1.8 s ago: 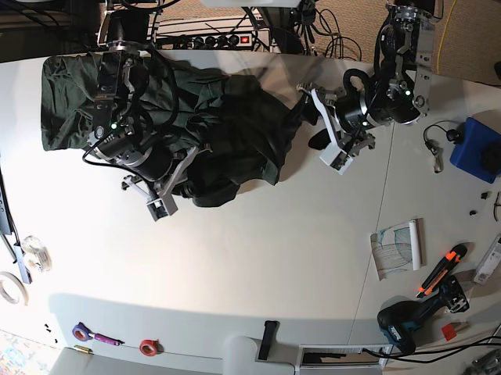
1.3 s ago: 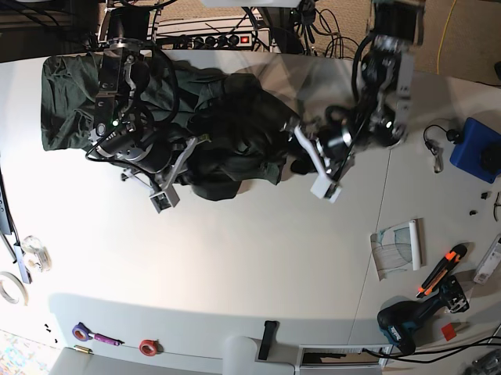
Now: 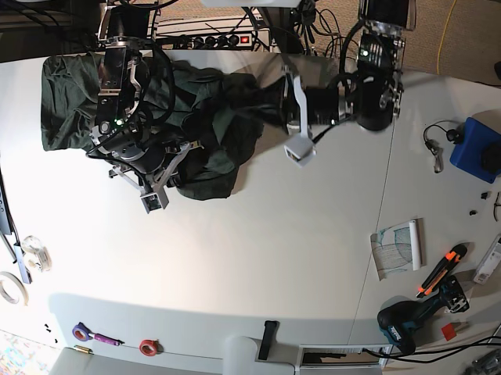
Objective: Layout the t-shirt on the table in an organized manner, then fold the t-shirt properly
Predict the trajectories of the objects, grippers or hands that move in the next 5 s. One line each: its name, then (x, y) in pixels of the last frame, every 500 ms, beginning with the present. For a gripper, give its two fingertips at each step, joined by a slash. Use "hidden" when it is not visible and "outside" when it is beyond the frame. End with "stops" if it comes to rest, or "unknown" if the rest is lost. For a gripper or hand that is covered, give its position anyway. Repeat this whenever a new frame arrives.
robot's left gripper: (236, 115)/(236, 114) (200, 78)/(200, 77) (200, 118)/(186, 97) (186, 104)/(180, 85) (216, 145)/(212, 141) (227, 146)/(210, 128) (228, 149)/(210, 133) (201, 147)/(185, 130) (211, 150)/(204, 144) (156, 111)/(155, 109) (152, 110)/(139, 83)
robot's right gripper: (179, 174)/(176, 175) (179, 174)/(176, 175) (181, 181)/(167, 185) (95, 196)/(81, 195) (51, 158)/(39, 154) (54, 160)/(43, 157) (54, 160)/(43, 157) (54, 160)/(43, 156) (54, 160)/(43, 156) (62, 158)/(50, 154) (65, 157)/(54, 153)

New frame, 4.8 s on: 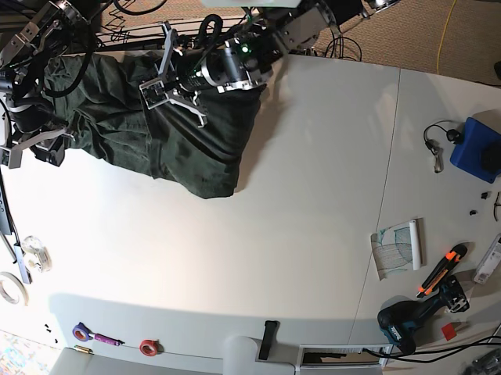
dark green t-shirt: (154, 116) (154, 116) (154, 116) (154, 116) (154, 116) (155, 116) (156, 116) (157, 116) (159, 116) (172, 119) (192, 123)
robot's left gripper: (142, 92)/(142, 90) (162, 130)/(147, 104) (181, 143)/(164, 118) (182, 142)/(166, 118) (182, 142)/(166, 118) (182, 142)/(166, 118) (182, 142)/(166, 118) (182, 143)/(166, 118) (200, 172)/(182, 149) (253, 175)/(234, 155) (265, 172)/(247, 152)
robot's right gripper: (65, 157)/(54, 153) (59, 154)/(48, 150) (20, 138)/(6, 127) (35, 113)/(27, 105) (51, 102)/(46, 92) (63, 106)/(60, 97) (78, 111)/(74, 104) (79, 110)/(77, 106) (81, 113)/(81, 112) (109, 138)/(108, 139) (187, 144)/(185, 145)

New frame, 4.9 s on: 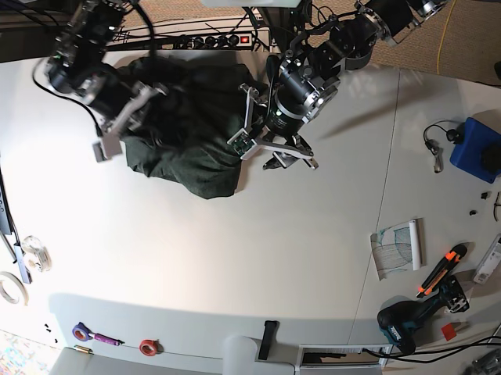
dark green t-shirt: (191, 122) (198, 128) (197, 127) (195, 125) (194, 124) (194, 124) (196, 125) (200, 125) (205, 126) stops
robot's left gripper: (265, 172)/(247, 152) (265, 167)/(247, 147) (275, 167)/(257, 148) (308, 187)/(287, 172) (314, 175)/(293, 159) (313, 176)/(293, 160) (312, 175)/(291, 160) (312, 175)/(291, 159) (312, 175)/(291, 160) (312, 178)/(291, 162) (249, 170)/(249, 170)
robot's right gripper: (178, 135)/(177, 135) (216, 174)/(214, 175) (223, 176)/(206, 183) (165, 185)/(146, 189) (137, 124)/(115, 124) (144, 123)/(123, 124) (171, 125)/(169, 126) (194, 127)/(191, 128) (249, 100)/(247, 102) (266, 91)/(254, 103) (164, 161)/(164, 161)

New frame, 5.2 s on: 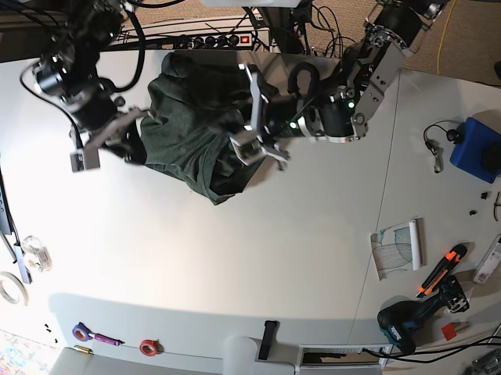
dark green t-shirt: (205, 123) (205, 123) (207, 123) (209, 124) (210, 125) (212, 125) (212, 128) (207, 140) (203, 149) stops
robot's left gripper: (213, 133)/(213, 133) (236, 122)/(236, 122) (267, 126)/(267, 126) (253, 156)/(253, 156) (191, 101)/(191, 100) (171, 84)/(171, 84) (173, 78)/(173, 78) (188, 78)/(188, 77) (202, 101)/(202, 100) (193, 110)/(192, 110) (277, 185)/(276, 185)
robot's right gripper: (146, 155)/(146, 155) (163, 134)/(163, 134) (153, 144)/(152, 144) (147, 176)/(146, 176) (193, 186)/(192, 186) (200, 163)/(200, 163) (205, 156)/(205, 156) (182, 181)/(182, 182) (179, 182)/(179, 182) (170, 208)/(170, 208) (206, 221)/(206, 221)

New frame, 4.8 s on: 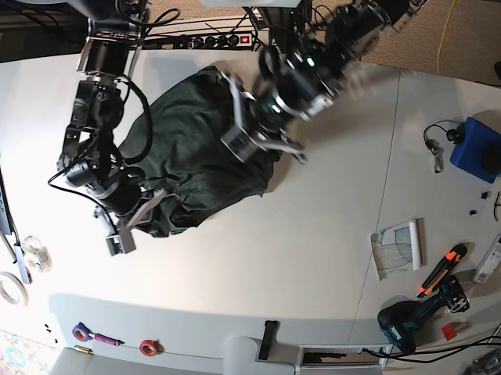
dark green t-shirt: (200, 151) (200, 149) (180, 160) (112, 148) (79, 132) stops
robot's left gripper: (231, 153)/(230, 152) (343, 212)/(342, 212) (349, 201)/(349, 201) (351, 202)/(351, 202) (348, 205)/(347, 205) (352, 225)/(352, 225) (397, 207)/(397, 207) (427, 117)/(426, 117) (410, 24)/(409, 24) outside (368, 13)/(367, 13)
robot's right gripper: (170, 225)/(170, 226) (217, 184)/(217, 185) (188, 162)/(187, 162) (91, 144)/(91, 144) (73, 146)/(72, 146) (55, 193)/(55, 192) (116, 198)/(116, 198) (117, 132)/(117, 132) (135, 48)/(135, 48) outside outside

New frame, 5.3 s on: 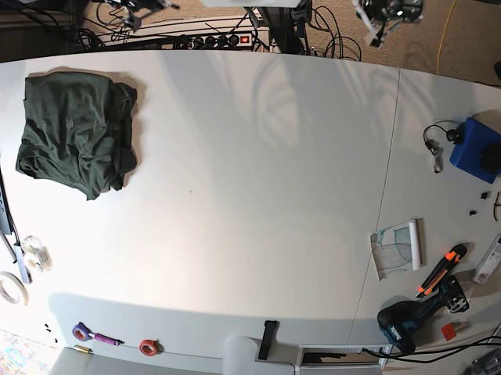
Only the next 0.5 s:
robot's left gripper: (361, 20)/(361, 20) (363, 44)/(363, 44)
robot's right gripper: outside (199, 13)/(199, 13)

